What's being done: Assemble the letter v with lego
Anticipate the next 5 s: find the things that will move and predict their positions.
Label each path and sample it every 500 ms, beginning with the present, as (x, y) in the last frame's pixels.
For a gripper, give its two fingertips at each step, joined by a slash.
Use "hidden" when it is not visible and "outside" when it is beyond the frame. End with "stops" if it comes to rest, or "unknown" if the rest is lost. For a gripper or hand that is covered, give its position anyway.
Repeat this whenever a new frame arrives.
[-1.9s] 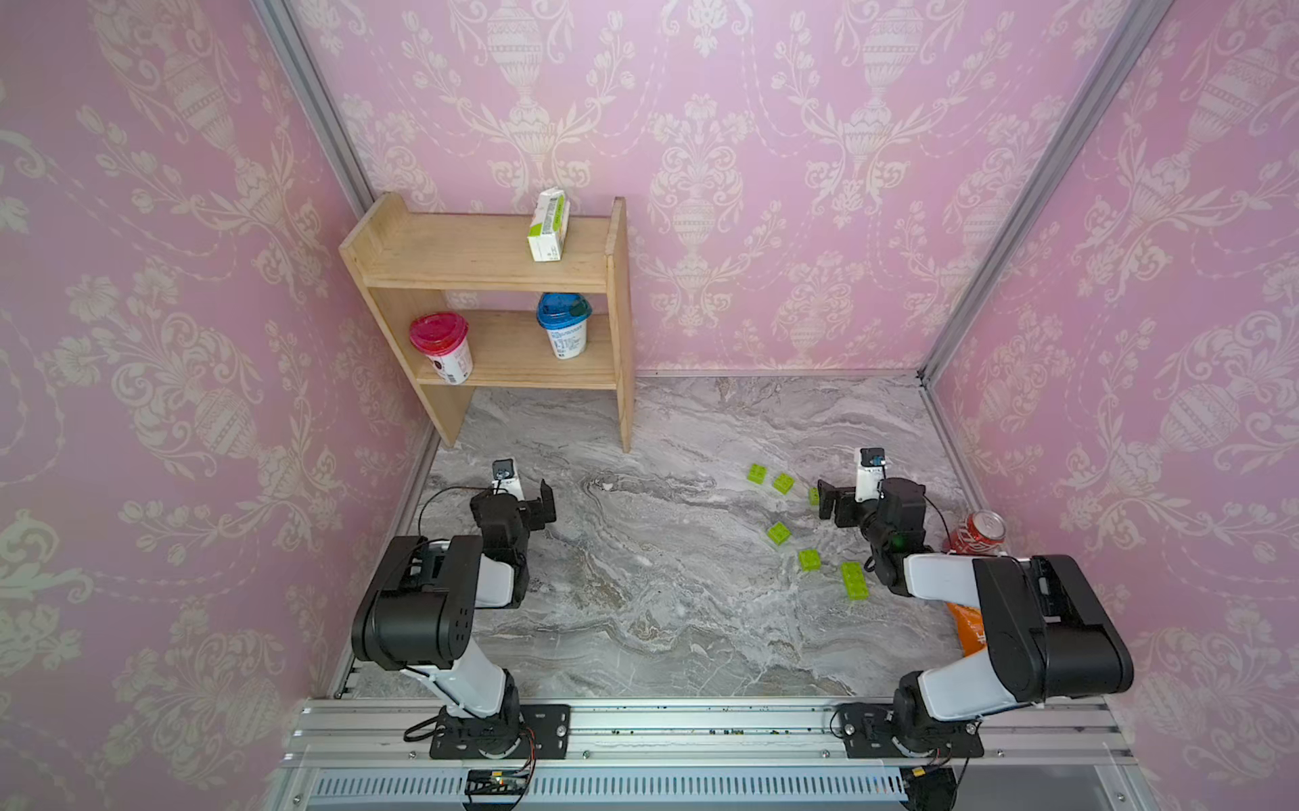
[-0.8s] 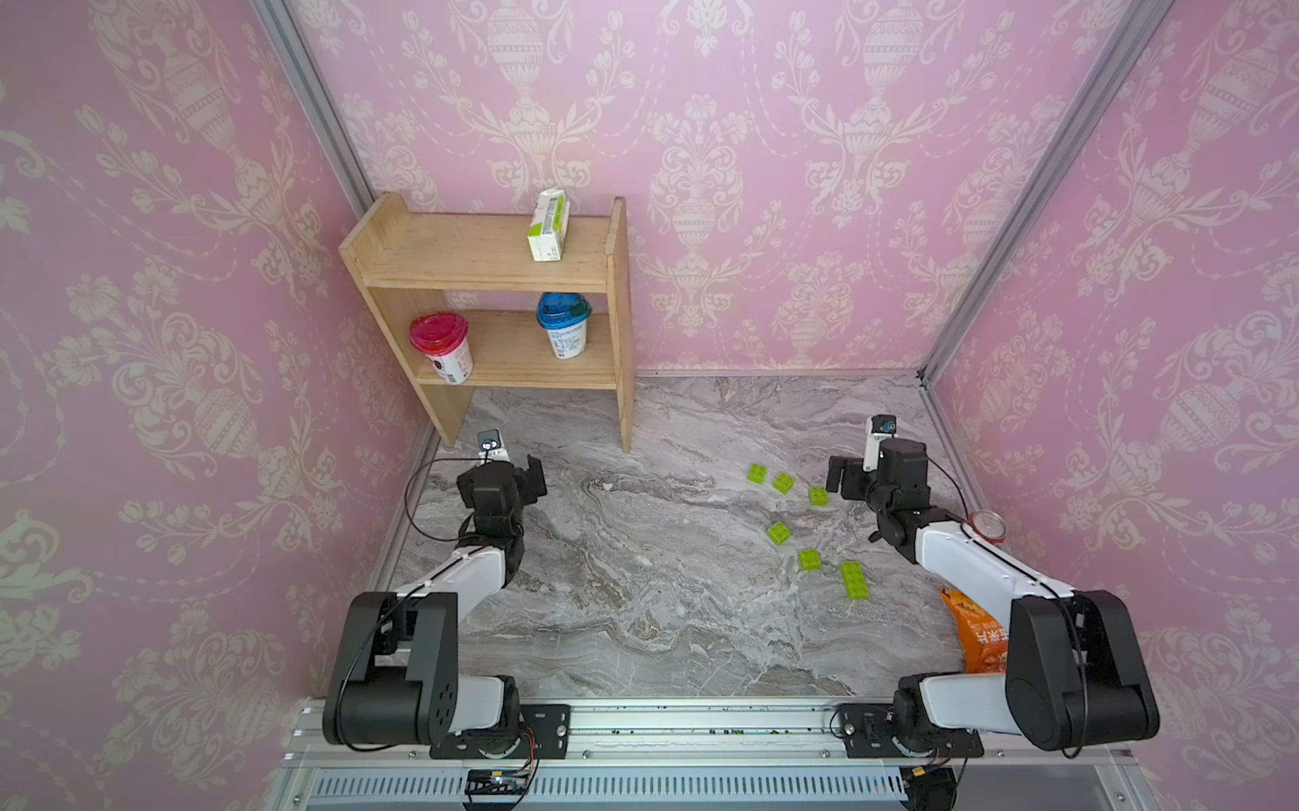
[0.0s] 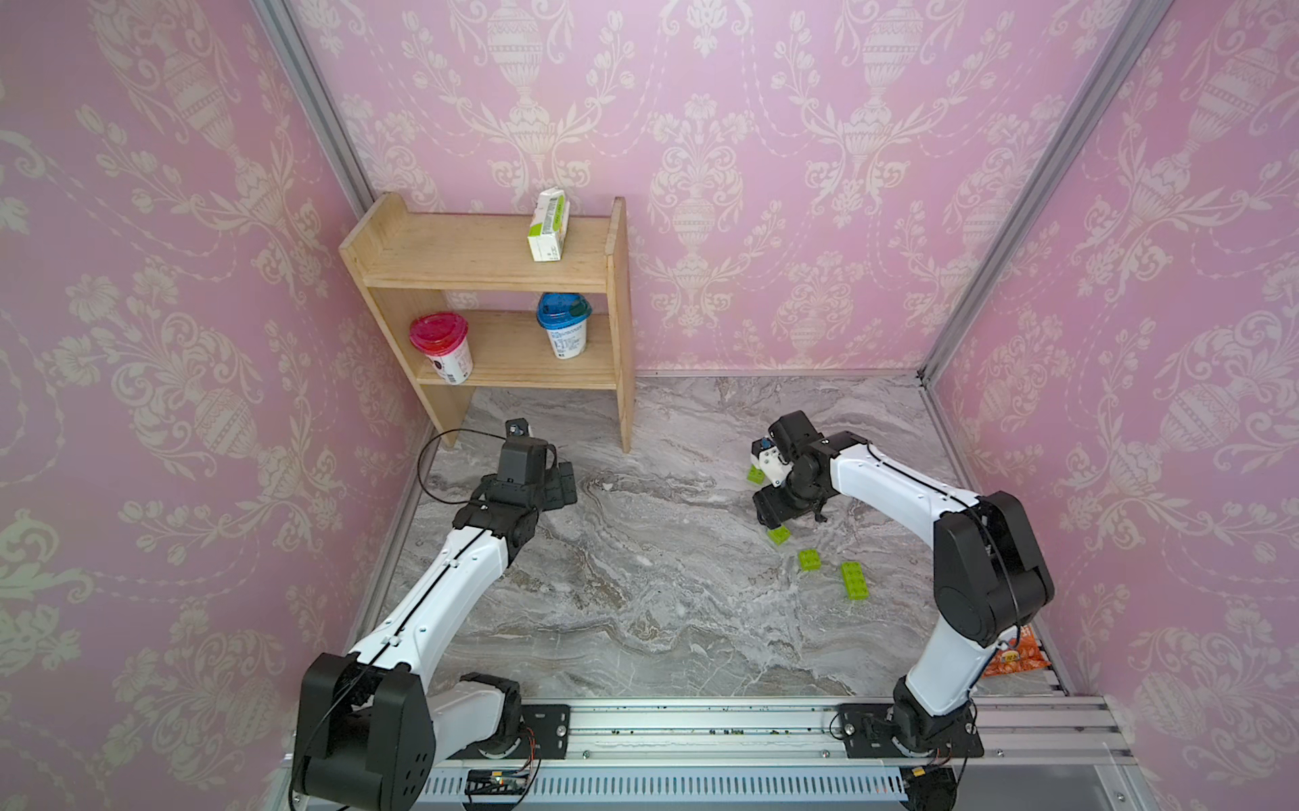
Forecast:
small green square brick: (777, 533) (777, 533) (777, 533) (730, 544) (715, 549) (714, 549) (714, 549) (714, 549) hidden hidden hidden
long green brick: (854, 580) (854, 580) (854, 580) (854, 580) (854, 580) (854, 580) (854, 580) (854, 578) hidden (729, 600) (728, 600)
robot's right gripper: (761, 521)/(790, 507) (761, 533)/(784, 521) (766, 536)/(784, 528) (726, 541)/(741, 538) (705, 546)/(723, 546) (819, 534)/(856, 544) (842, 579)/(878, 589) (846, 577)/(864, 580) (730, 597)/(735, 581) (729, 613)/(729, 582) (713, 575)/(767, 561)

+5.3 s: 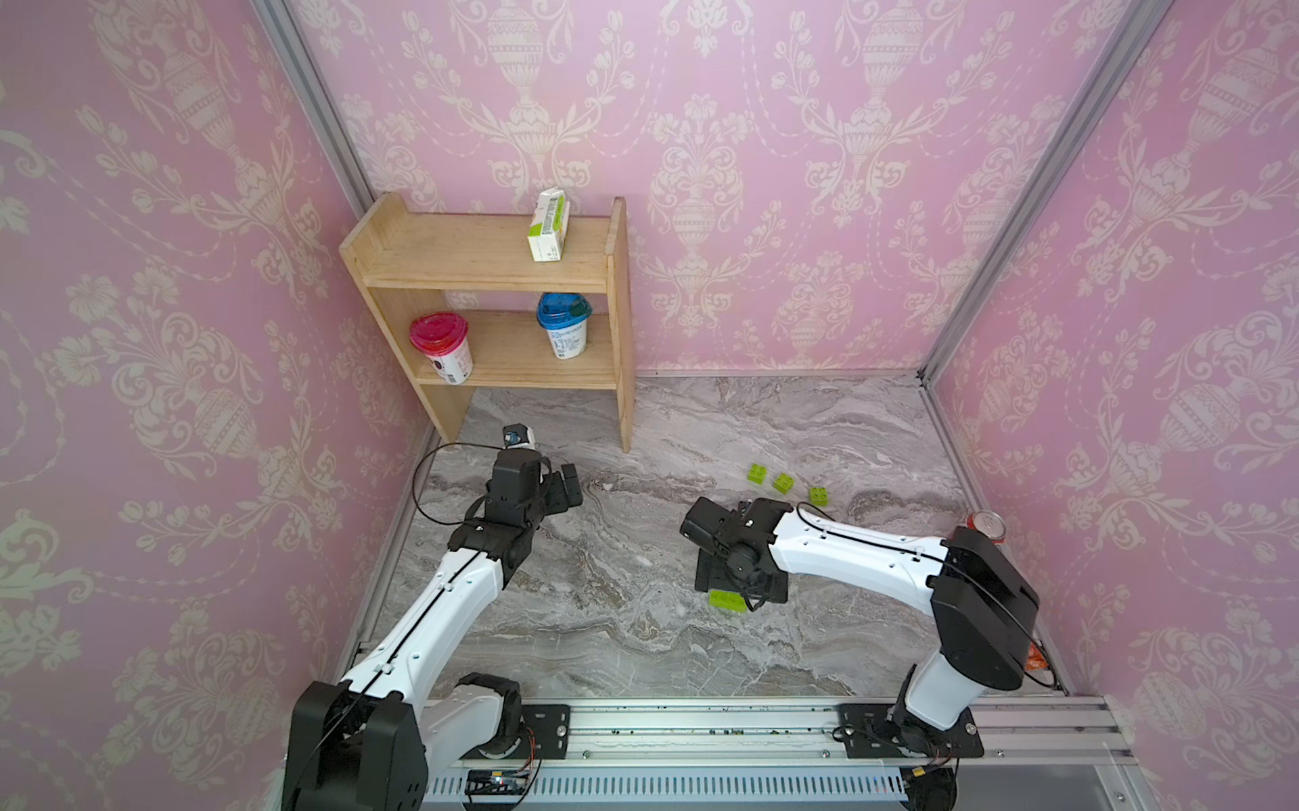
small green square brick: hidden hidden hidden (714, 549) (714, 549) (714, 550) (712, 551) (710, 550) (705, 533) (702, 518) (702, 517)
long green brick: (727, 600) (725, 595) (727, 584) (718, 545) (716, 546) (714, 548) (712, 549) (710, 547) (706, 529) (704, 514) (704, 513)
robot's right gripper: (710, 581)/(765, 589) (711, 593)/(753, 602) (713, 579)/(748, 582) (701, 543)/(735, 542) (700, 546)/(733, 544) (700, 547)/(733, 546) (699, 547)/(732, 549) (695, 545)/(727, 548) (686, 517)/(718, 516) (687, 513)/(721, 511) (721, 479)/(760, 482)

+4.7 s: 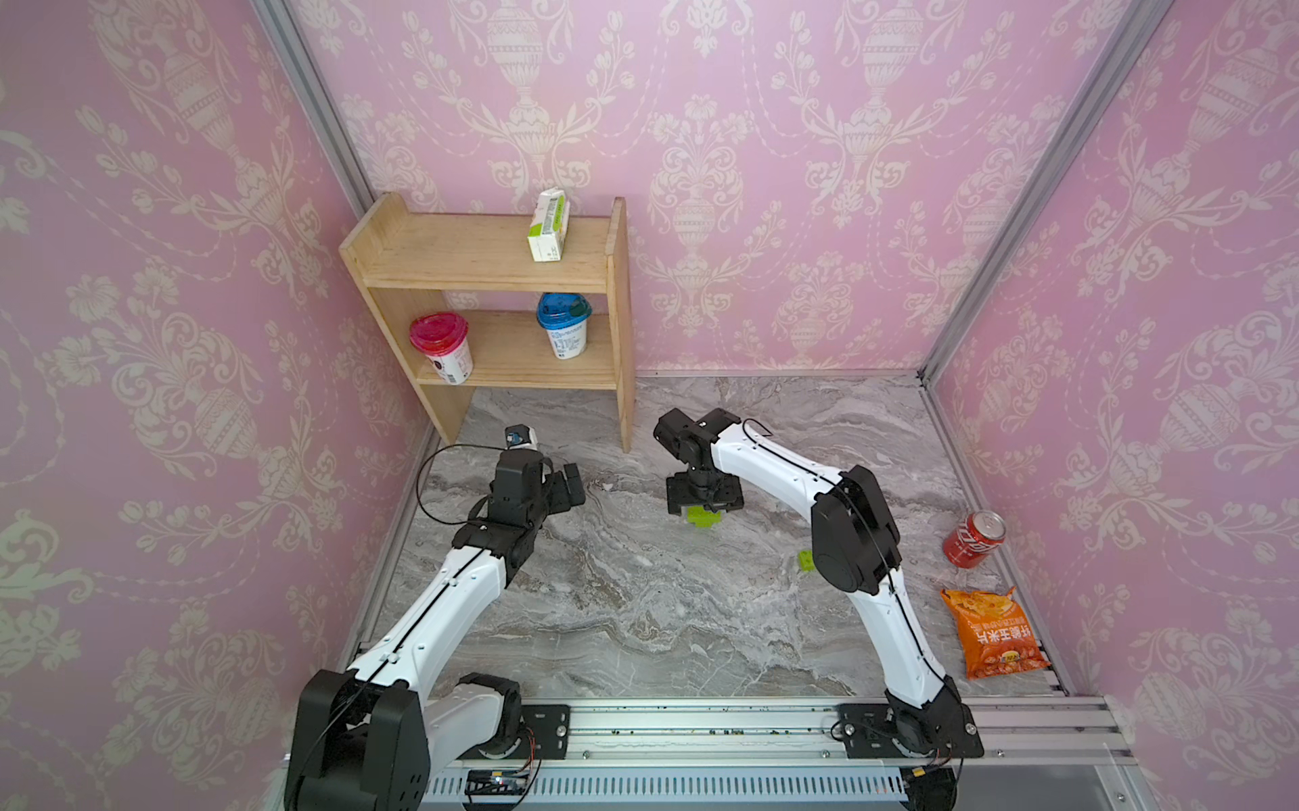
small green square brick: hidden (757, 472) (757, 472) (755, 472) hidden hidden (731, 556) stops
robot's right gripper: (682, 511)/(727, 508) (748, 465)/(783, 473) (745, 468)/(770, 473) (750, 472)/(764, 475) (752, 496)/(767, 496) (725, 561)/(740, 558) (722, 558)/(754, 553) (772, 482)/(800, 492) stops

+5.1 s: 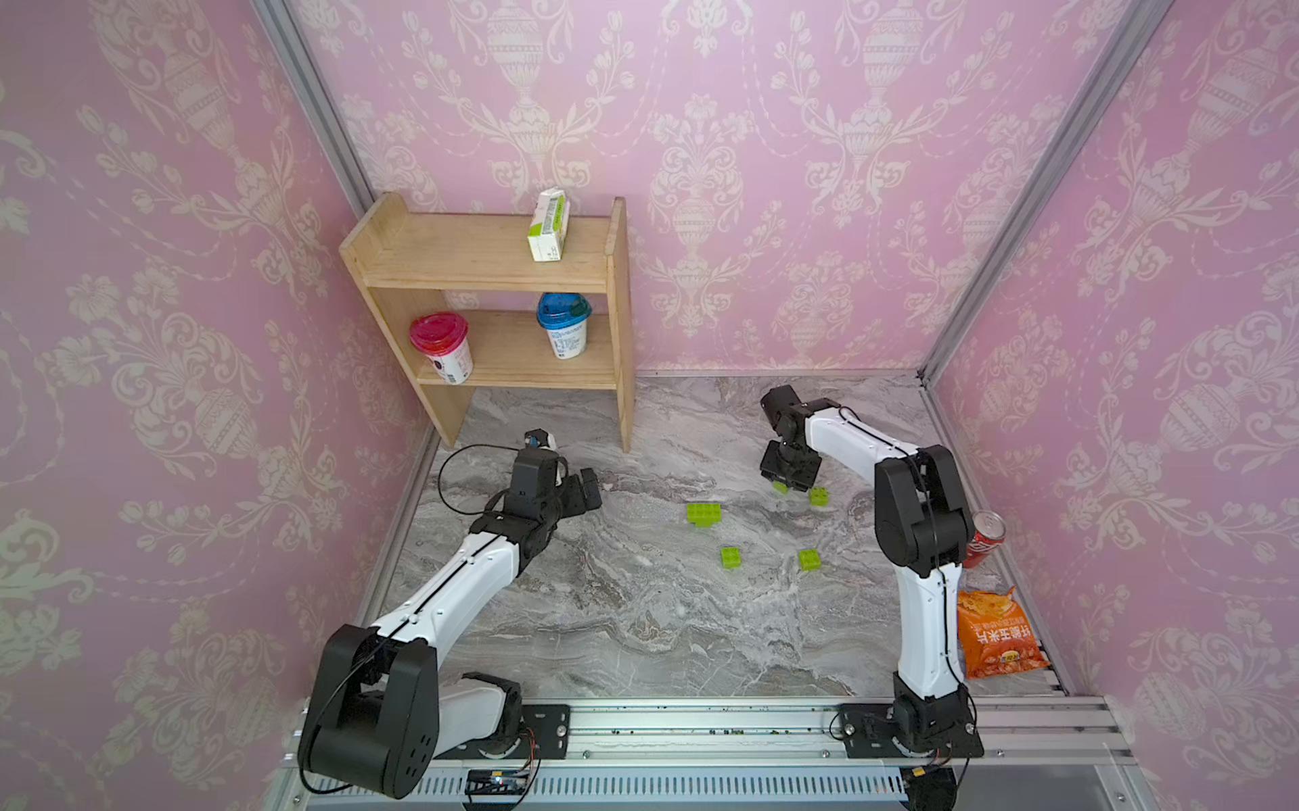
robot's right gripper: (775, 479)/(795, 487) (777, 480)/(791, 484) (756, 522)/(772, 520) (738, 554)/(753, 550) stops

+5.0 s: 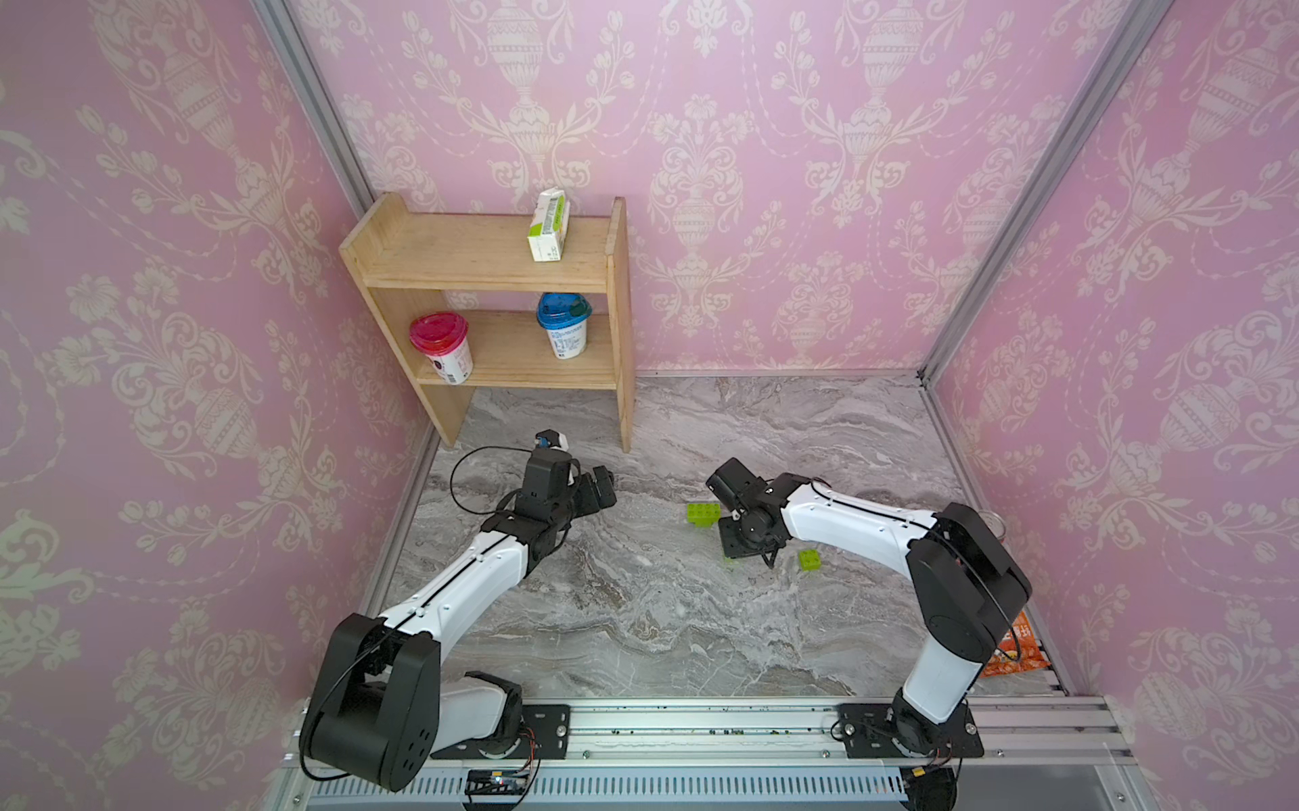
robot's left gripper: (567, 490)/(612, 477) (575, 489)/(619, 476) (633, 497)/(662, 481) (662, 504)/(678, 491) (675, 514)/(690, 500) (680, 518)/(693, 505) (687, 519)/(696, 508) stops
robot's right gripper: (734, 546)/(749, 544) (736, 547)/(752, 546) (729, 553)/(774, 548) (763, 526)/(773, 523) (743, 534)/(752, 532) (750, 556)/(770, 552) (758, 561)/(789, 553) (745, 583)/(774, 568) (742, 587)/(770, 570) (735, 582)/(756, 568) (738, 580)/(752, 571)

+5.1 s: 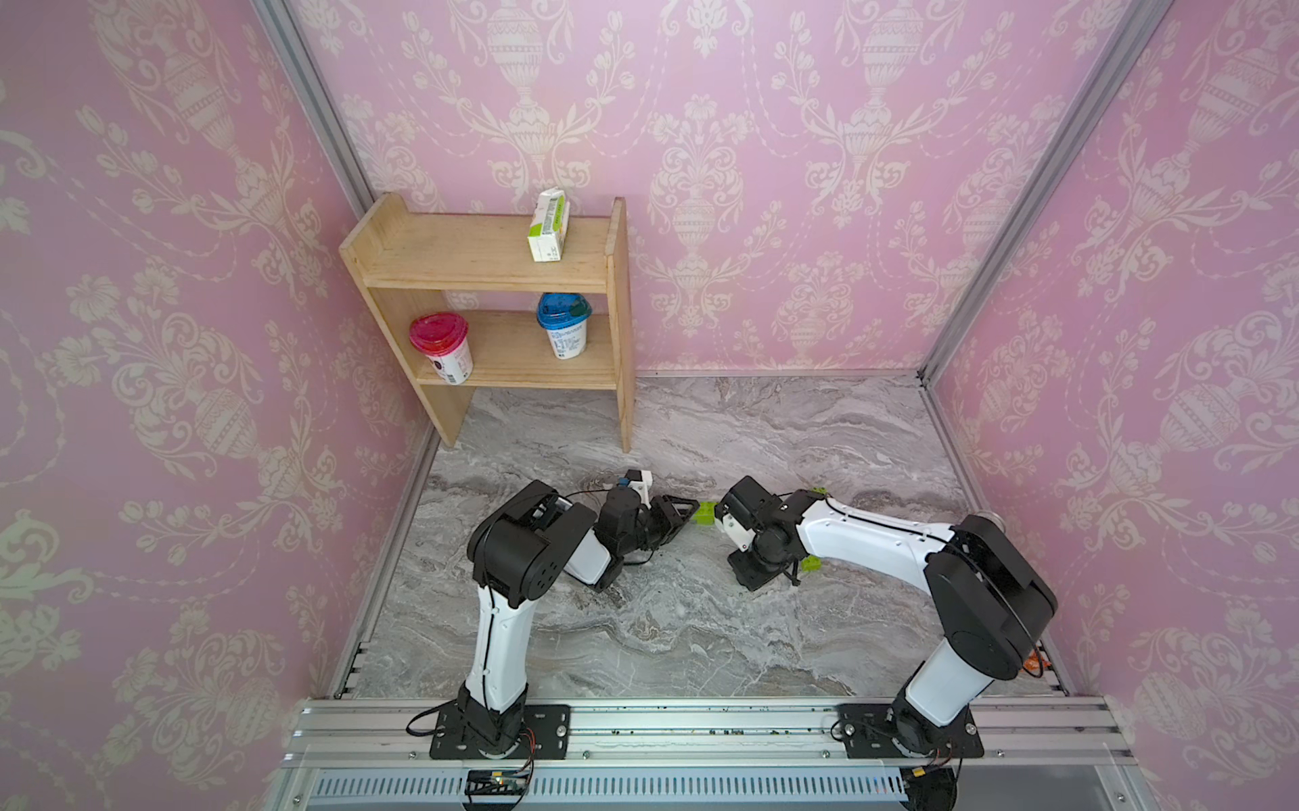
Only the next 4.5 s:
robot's right gripper: (740, 580)/(753, 571) (744, 535)/(752, 522) (739, 518)/(742, 504) stops

